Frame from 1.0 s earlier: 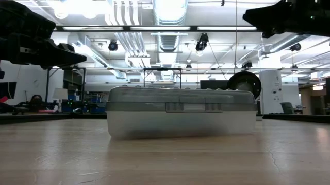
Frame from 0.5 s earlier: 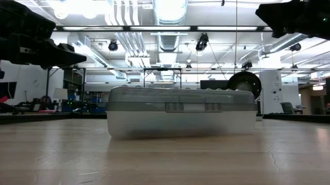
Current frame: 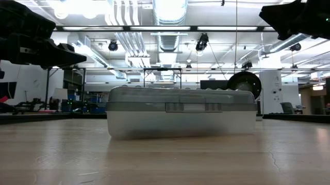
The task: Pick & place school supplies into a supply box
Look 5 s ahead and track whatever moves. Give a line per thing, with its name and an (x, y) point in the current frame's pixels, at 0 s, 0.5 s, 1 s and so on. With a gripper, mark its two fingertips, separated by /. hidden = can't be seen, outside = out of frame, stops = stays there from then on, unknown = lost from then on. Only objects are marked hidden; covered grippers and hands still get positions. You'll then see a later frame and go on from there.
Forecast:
robot's right gripper: (261, 9)/(259, 14) (263, 9)/(260, 14) (258, 25)/(256, 27) (256, 45)/(254, 44) (255, 55)/(253, 53) stops

